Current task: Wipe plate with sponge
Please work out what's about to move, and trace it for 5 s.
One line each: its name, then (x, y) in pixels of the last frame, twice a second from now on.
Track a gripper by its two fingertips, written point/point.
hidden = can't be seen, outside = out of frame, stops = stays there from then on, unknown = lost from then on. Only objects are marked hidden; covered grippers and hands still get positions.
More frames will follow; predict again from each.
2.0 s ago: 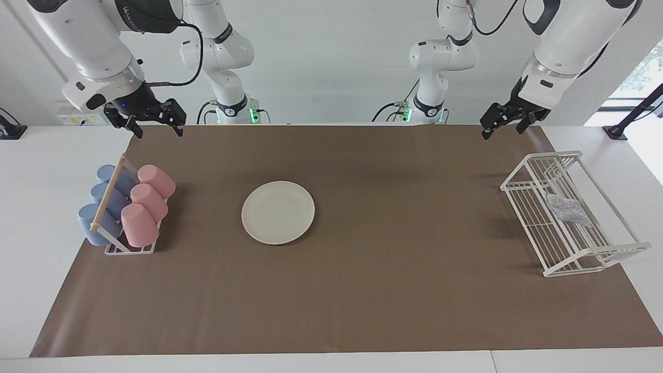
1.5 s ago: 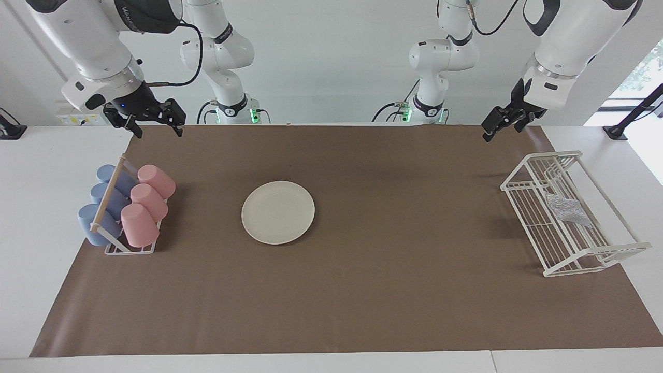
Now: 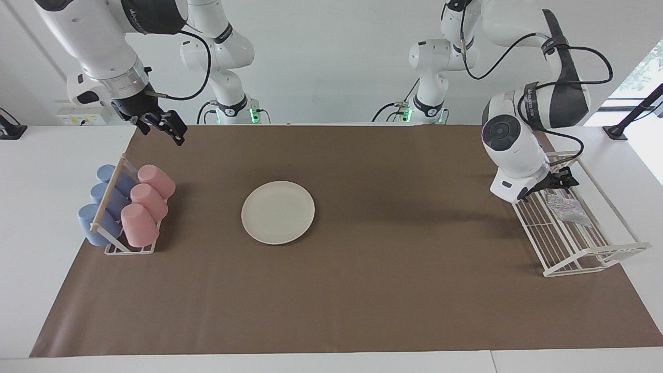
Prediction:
silver mesh sponge: (568, 209) (568, 209) (568, 209) (568, 210) (570, 213) (568, 213) (531, 190) (474, 172) (433, 163) (393, 156) (381, 153)
robot's left gripper: (529, 198)/(567, 190) (539, 208)/(577, 202) (551, 216)/(589, 207) (552, 220)/(582, 211) (562, 219)/(578, 214) (572, 215)/(574, 214) (532, 189)/(534, 188) (484, 175)/(485, 175) (441, 167)/(441, 168) (400, 160)/(400, 161) (386, 154)/(386, 155)
robot's right gripper: (148, 133)/(180, 143) (193, 137)/(206, 159) (213, 131)/(215, 157) (227, 129)/(228, 155) (280, 132)/(277, 157) (335, 143)/(331, 167) (353, 150)/(351, 174) (360, 145)/(361, 169) (370, 136)/(374, 159) (370, 137)/(375, 160) (367, 144)/(374, 166)

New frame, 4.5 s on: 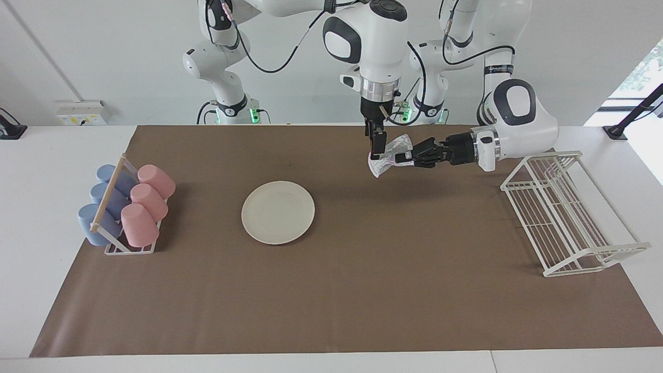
silver mesh sponge: (391, 155) (381, 153) (374, 149) (375, 149) (374, 150) (370, 153) (338, 172) (284, 205) (285, 206) (263, 213) (280, 210)
robot's left gripper: (398, 160)/(398, 160) (386, 154)/(386, 155) (382, 152)/(382, 153) (383, 152)/(383, 153) (382, 151)/(382, 152) (384, 146)/(384, 157) (390, 143)/(390, 160) (414, 152)/(421, 167) (425, 150)/(441, 161) stops
robot's right gripper: (370, 138)/(375, 160) (367, 144)/(374, 166) (369, 144)/(376, 166) (368, 151)/(373, 164) (369, 156)/(371, 159) (364, 158)/(365, 161) (315, 187)/(316, 190) (280, 210)/(281, 213) (279, 213)/(279, 216) (259, 220)/(260, 222) (285, 217)/(286, 219)

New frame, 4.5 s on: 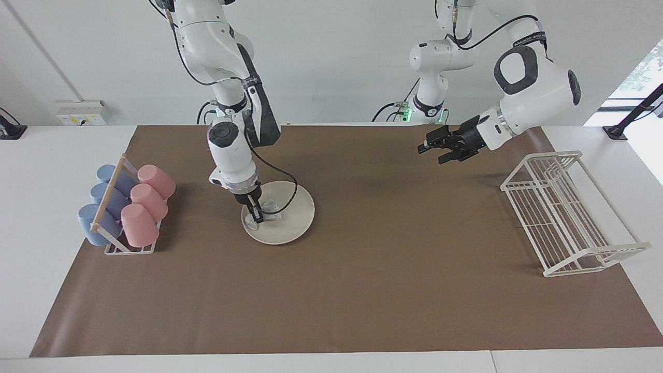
silver mesh sponge: (261, 213) (279, 210) (297, 207) (278, 217) (271, 219) (294, 211) (305, 206) (318, 197) (337, 181) (341, 169) (343, 166)
robot's left gripper: (420, 151)/(439, 161) (422, 152)/(440, 161) (428, 162)/(448, 166) (422, 171)/(443, 174) (426, 173)/(447, 176) (431, 176)/(451, 178) (454, 179)/(473, 181) (452, 179)/(471, 181) (418, 169)/(437, 173) (385, 151)/(396, 165) (366, 140)/(374, 160)
robot's right gripper: (259, 220)/(260, 222) (283, 217)/(283, 220) (297, 214)/(297, 216) (273, 223)/(274, 225) (269, 225)/(269, 227) (292, 216)/(293, 219) (302, 213)/(302, 215) (314, 203)/(315, 206) (332, 187)/(333, 189) (336, 173)/(337, 176) (336, 174)/(337, 176)

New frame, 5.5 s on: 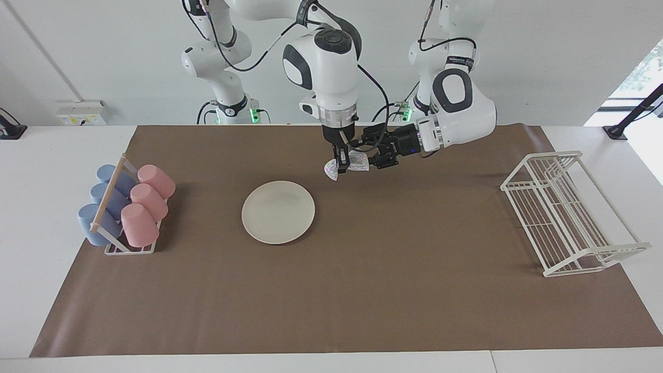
silver mesh sponge: (346, 165) (348, 164) (348, 164) (349, 165) (362, 172) (378, 175) (406, 181) (452, 169) (498, 158) (531, 170) (557, 187)
robot's left gripper: (350, 146)/(358, 163) (351, 155)/(352, 157) (351, 155)/(352, 157) (352, 155)/(353, 157) (362, 160)/(363, 161) (377, 162)/(379, 163) (408, 169)/(411, 169) (448, 157)/(451, 156) (496, 146)/(498, 145) (528, 164)/(530, 163) (553, 183)/(555, 181)
robot's right gripper: (342, 170)/(342, 173) (343, 169)/(343, 172) (342, 168)/(343, 173) (319, 164)/(330, 186) (230, 170)/(254, 189) (180, 158)/(213, 167) (152, 151)/(187, 155) (146, 147)/(182, 149) (131, 145)/(167, 147) stops

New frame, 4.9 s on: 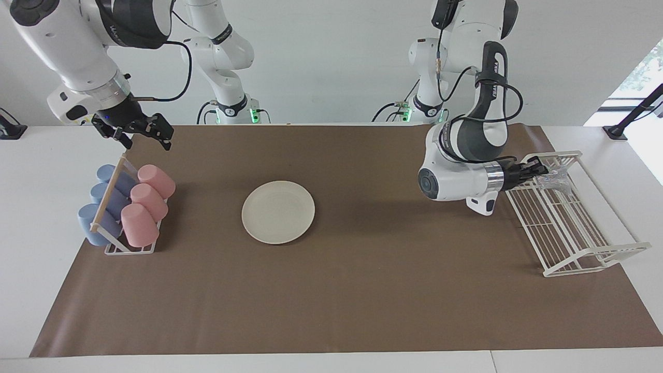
silver mesh sponge: (554, 181) (565, 202) (565, 210) stops
robot's left gripper: (550, 176)/(552, 174) (558, 193)/(561, 192) (554, 204)/(556, 203) (557, 203)/(559, 202) (556, 204)/(562, 200) (544, 210)/(568, 195) (532, 212)/(563, 193) (523, 188)/(555, 170) (514, 144)/(546, 135) (498, 135)/(529, 129) (496, 138)/(526, 133)

